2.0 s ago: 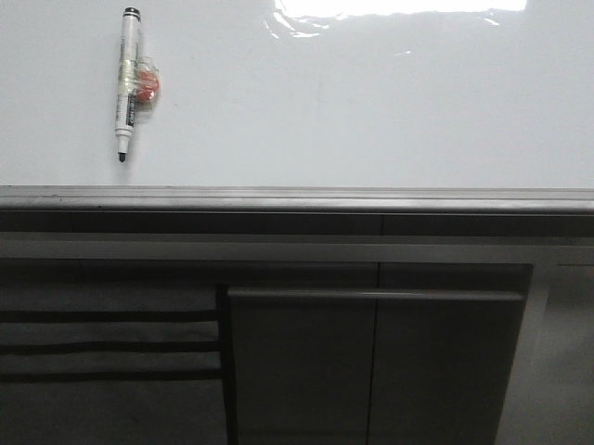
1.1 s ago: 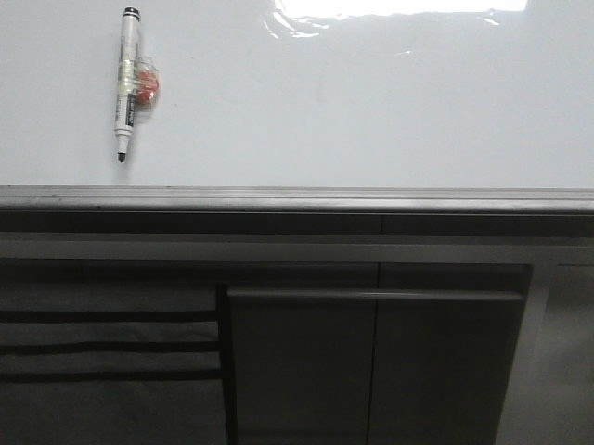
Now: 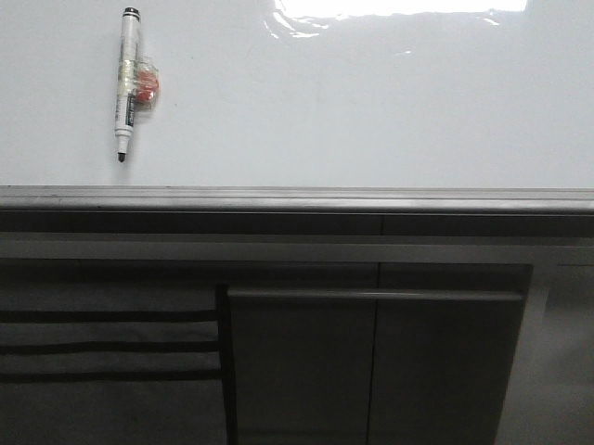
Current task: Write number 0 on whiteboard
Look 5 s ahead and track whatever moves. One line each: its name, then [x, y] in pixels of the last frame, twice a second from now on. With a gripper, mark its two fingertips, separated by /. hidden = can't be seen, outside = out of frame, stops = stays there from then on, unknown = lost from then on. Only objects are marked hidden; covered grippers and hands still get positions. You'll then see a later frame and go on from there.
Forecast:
whiteboard marker with taped red magnet: [129, 84] [129, 84] [129, 84] [129, 84] [129, 84] [129, 84] [129, 84] [138, 88] [135, 107] [233, 171] [214, 161]
robot's left gripper: outside outside outside outside outside [73, 74]/[115, 72] [116, 103]/[152, 105] [132, 117]/[142, 119] [115, 141]/[118, 147] [195, 205]/[193, 216] [180, 188]/[176, 198]
robot's right gripper: outside outside outside outside outside outside outside outside outside [356, 90]/[358, 78] [336, 91]/[335, 76]

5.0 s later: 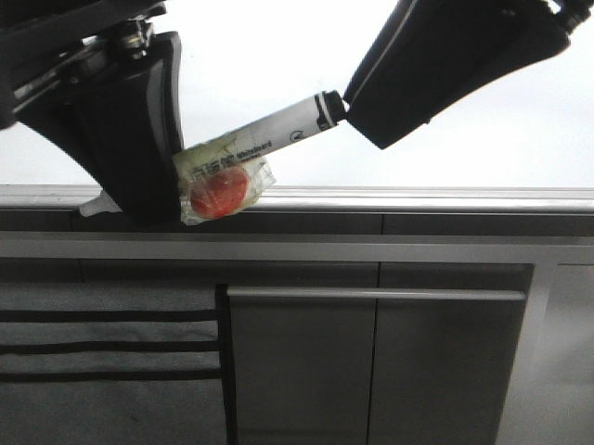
whiteboard marker with taped red magnet: [214, 161] [272, 118] [283, 109] [299, 103] [447, 15] [454, 36] [415, 34] [397, 55] [380, 57] [407, 46] [459, 28]
robot's left gripper: [180, 188]/[176, 198] [251, 144]/[251, 153] [255, 141]/[255, 150] [243, 121]/[251, 147] outside outside outside outside outside outside [151, 31]/[167, 55]
robot's right gripper: [336, 91]/[335, 76] [305, 76]/[310, 60] [302, 65]/[305, 58] [317, 63]/[319, 58] outside [484, 1]/[493, 8] [407, 7]/[420, 11] [383, 28]/[395, 31] [412, 44]/[422, 47] [379, 26]/[388, 29] outside

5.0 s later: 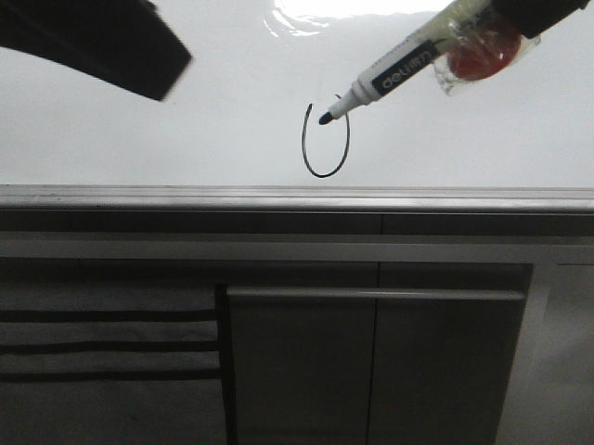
whiteboard marker with taped red magnet: [459, 28] [416, 19] [372, 9] [215, 21] [139, 66] [150, 132] [145, 154] stops
robot's left gripper: [151, 31]/[167, 55] [346, 53]/[378, 81] [357, 73]/[366, 81] [173, 82]/[181, 83] [143, 107]/[151, 108] [123, 117]/[154, 118] outside outside outside outside outside

